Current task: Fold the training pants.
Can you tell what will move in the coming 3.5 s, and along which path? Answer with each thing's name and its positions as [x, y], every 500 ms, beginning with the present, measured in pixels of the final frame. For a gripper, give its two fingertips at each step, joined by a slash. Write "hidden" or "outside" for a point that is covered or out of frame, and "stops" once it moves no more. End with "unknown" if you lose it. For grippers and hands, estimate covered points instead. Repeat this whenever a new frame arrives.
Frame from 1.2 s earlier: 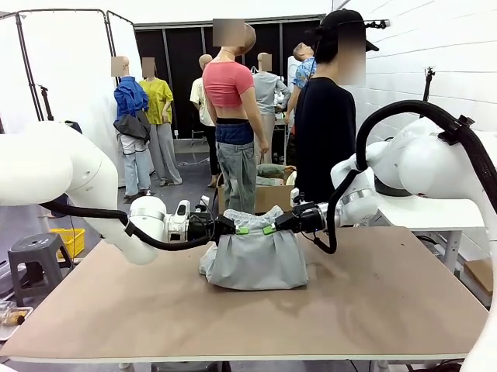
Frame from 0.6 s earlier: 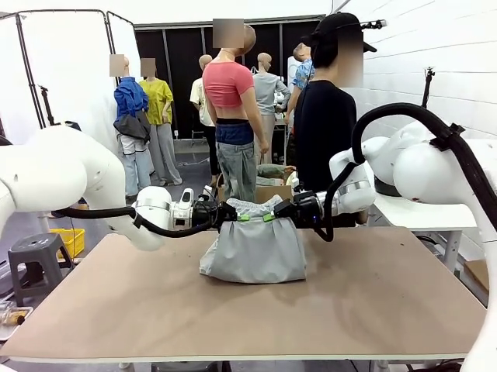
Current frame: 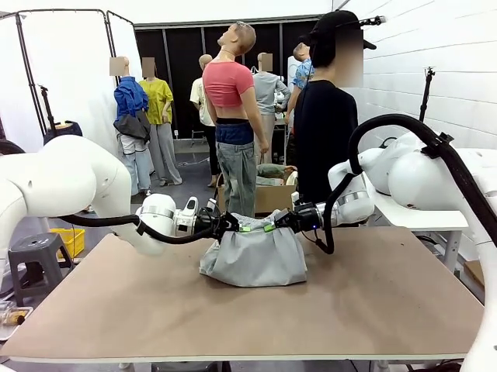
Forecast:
robot's left gripper: [251, 232]/[251, 234] [253, 232]/[253, 234] [254, 235]/[254, 237] [254, 236]/[253, 239] [246, 233]/[242, 245] [237, 225]/[231, 243] [221, 213]/[214, 231] [221, 213]/[213, 231]
robot's right gripper: [264, 232]/[263, 230] [266, 233]/[265, 231] [267, 236]/[266, 234] [269, 236]/[269, 234] [282, 238]/[277, 227] [293, 238]/[285, 220] [308, 231]/[297, 214] [310, 232]/[299, 214]

